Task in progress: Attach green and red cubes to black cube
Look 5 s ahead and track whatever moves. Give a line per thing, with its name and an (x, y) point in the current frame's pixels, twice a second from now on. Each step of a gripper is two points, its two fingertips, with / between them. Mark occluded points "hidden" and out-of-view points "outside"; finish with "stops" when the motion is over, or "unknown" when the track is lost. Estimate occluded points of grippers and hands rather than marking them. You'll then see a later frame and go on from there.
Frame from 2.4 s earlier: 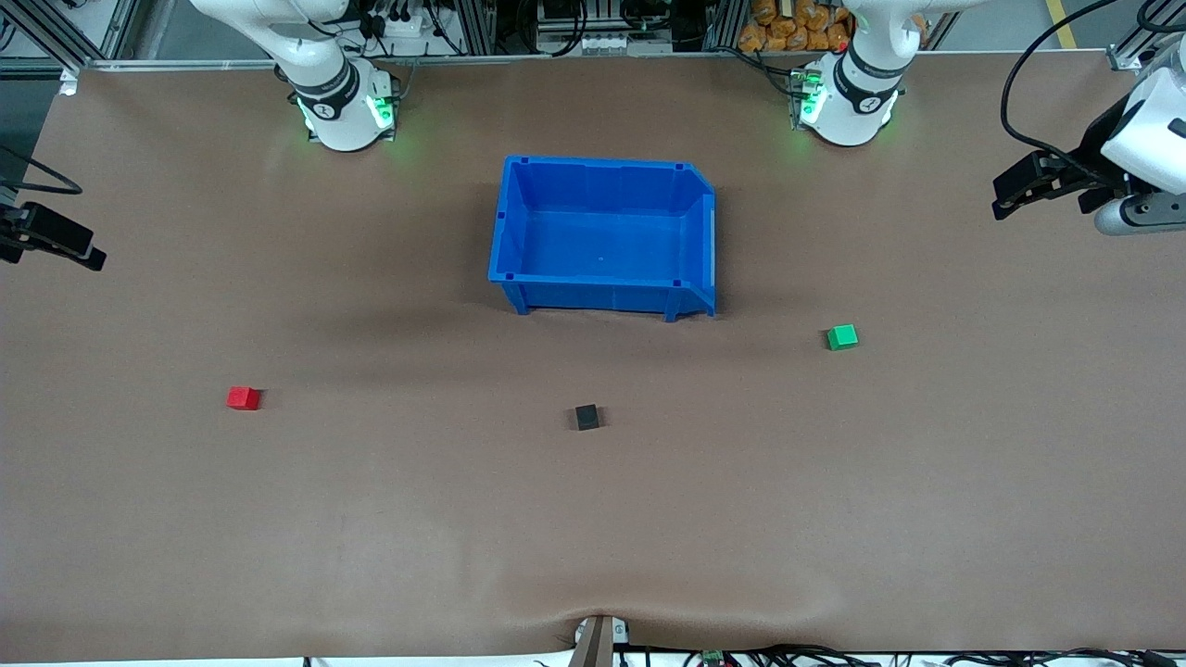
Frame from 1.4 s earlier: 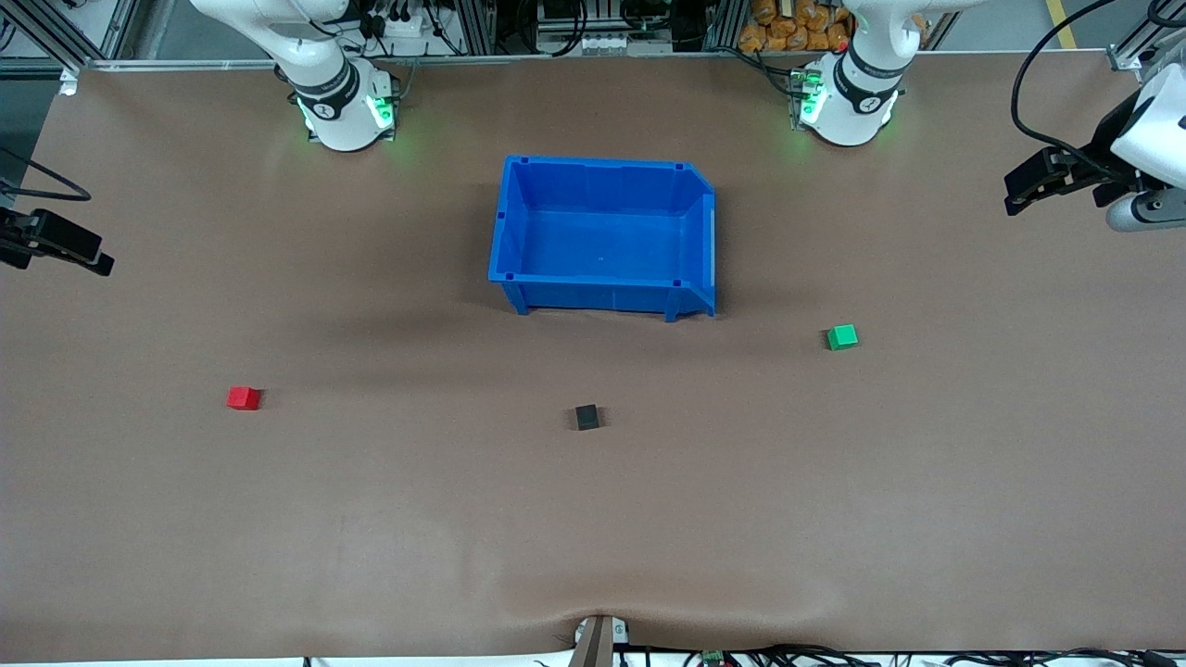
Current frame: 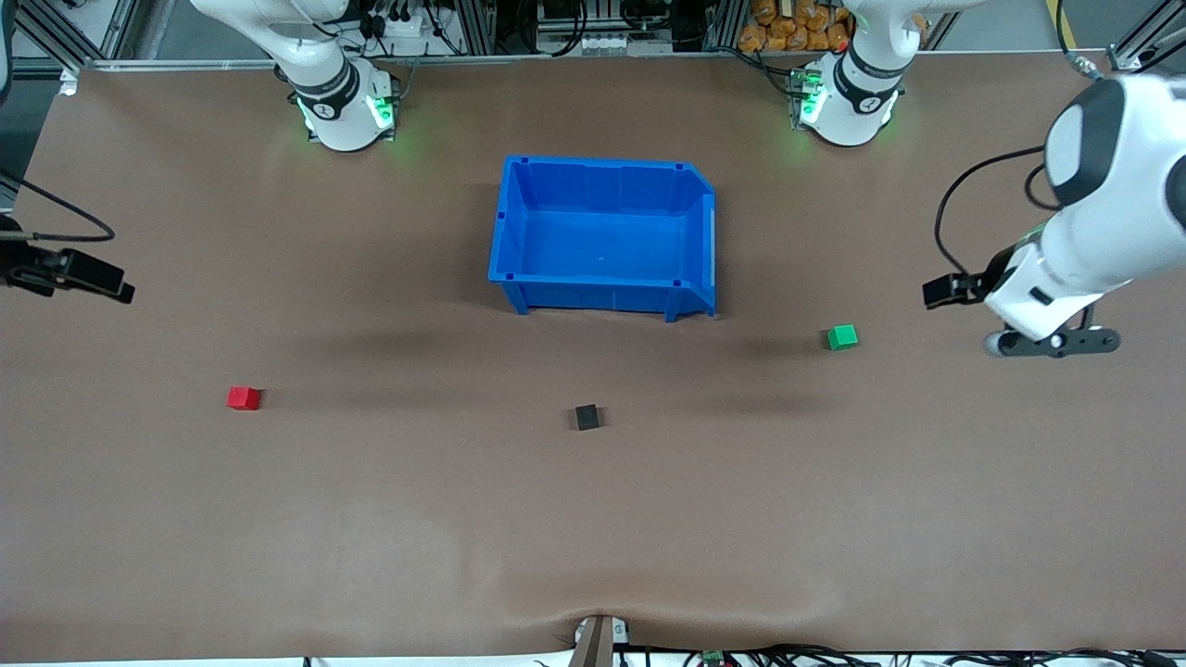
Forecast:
red cube: (243, 398) (243, 398) (243, 398) (243, 398) (243, 398) (246, 395) (285, 388) (381, 402) (476, 421) (543, 421) (559, 421)
robot's left gripper: (935, 306)/(1001, 302) (885, 348)/(942, 347) (837, 361)/(886, 355) (827, 355)/(874, 348) (827, 354)/(874, 347) (828, 351)/(870, 345) (828, 348)/(867, 342) (829, 346)/(864, 341) (834, 345)/(857, 342) (836, 345)/(855, 342) (840, 358)/(858, 352)
robot's right gripper: (56, 289)/(128, 295) (91, 336)/(154, 346) (156, 385)/(210, 395) (213, 419)/(260, 428) (210, 410)/(253, 420) (238, 396)/(256, 401) (271, 386)/(287, 395) (371, 391)/(381, 409) (474, 409)/(478, 432) (544, 411)/(546, 432) (549, 413)/(550, 434)

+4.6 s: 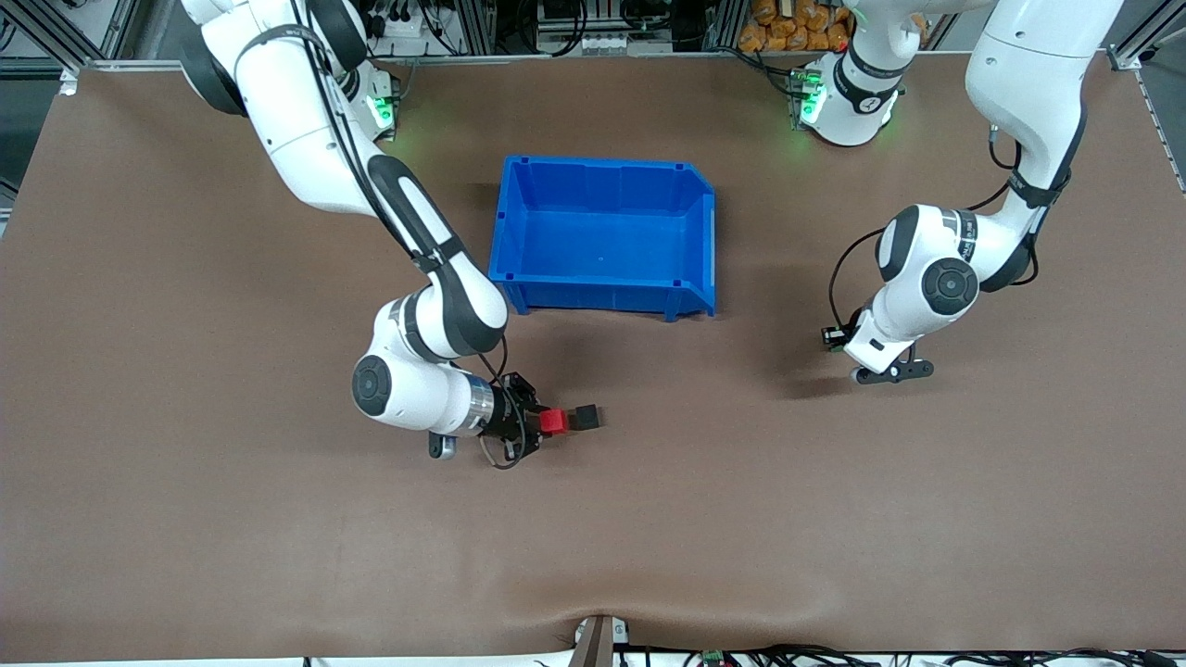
red cube: (552, 421) (560, 421) (567, 421) (573, 422) stops
green cube: hidden (827, 359) (797, 372) (753, 391) (713, 404) (674, 408) (650, 412) (639, 421) (630, 425) stops
robot's left gripper: (836, 346)/(855, 343) (839, 361)/(857, 354) (798, 383)/(809, 367) (760, 406)/(765, 387) (716, 418)/(718, 398) (679, 420)/(679, 400) (656, 422)/(654, 401) (647, 431)/(645, 411) (638, 435)/(635, 415) (632, 433)/(629, 413) (628, 437)/(625, 417)
robot's right gripper: (547, 410)/(548, 431) (552, 413)/(554, 434) (561, 410)/(562, 430) (570, 411)/(570, 431) (562, 410)/(560, 449) (503, 403)/(505, 455) (413, 431)/(432, 481) (274, 446)/(317, 478) (150, 381)/(208, 397) (75, 310)/(139, 316) (63, 317)/(131, 323)

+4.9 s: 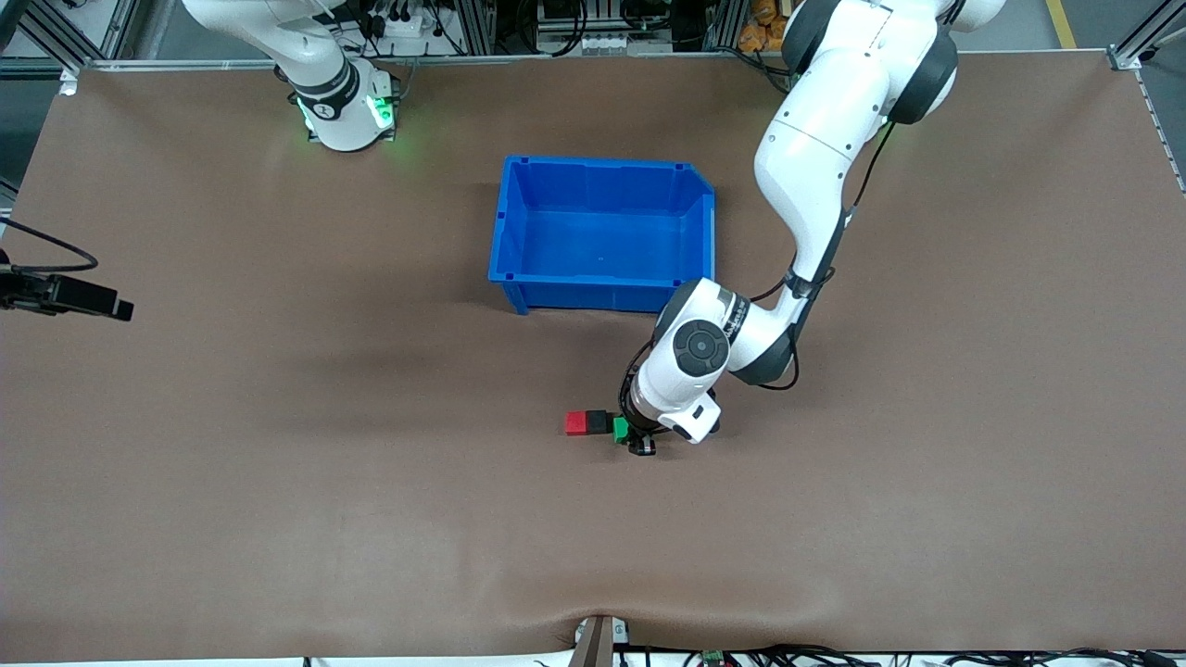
robot's left gripper: (630, 438)/(627, 417) (625, 435)/(622, 415) (625, 434)/(622, 414) (624, 433)/(622, 413) (622, 420)/(621, 400) (621, 424)/(620, 389) (666, 454)/(670, 399) (834, 447)/(863, 391) (967, 363)/(1019, 318) (1012, 322)/(1074, 287) (1031, 279)/(1096, 250)
robot's right gripper: (60, 306)/(128, 312) (54, 322)/(124, 329) (39, 271)/(113, 271) (47, 253)/(123, 253) (35, 236)/(111, 237) (39, 231)/(115, 237) (24, 235)/(101, 242) (30, 241)/(105, 249) (29, 241)/(104, 249) (31, 241)/(106, 249) (38, 247)/(112, 255)

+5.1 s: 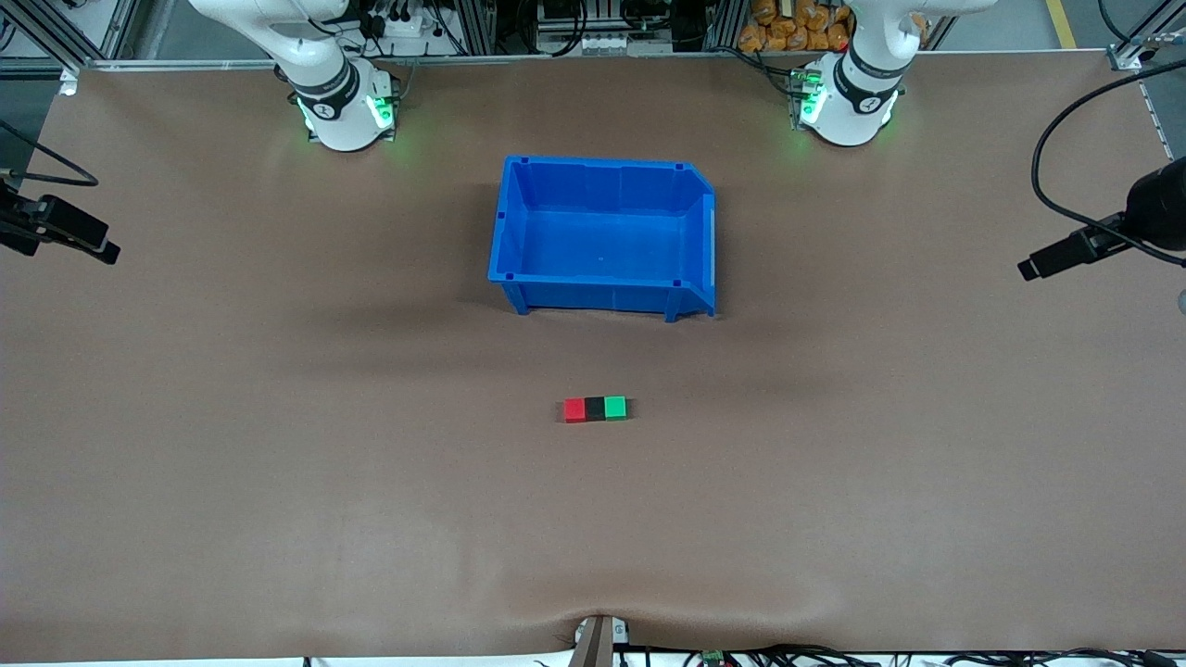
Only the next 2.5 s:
robot's left gripper: (1029, 274)/(1096, 246) (1023, 251)/(1093, 225) (1026, 236)/(1098, 213) (1033, 222)/(1107, 200) (1032, 222)/(1106, 199) (1010, 211)/(1085, 192)

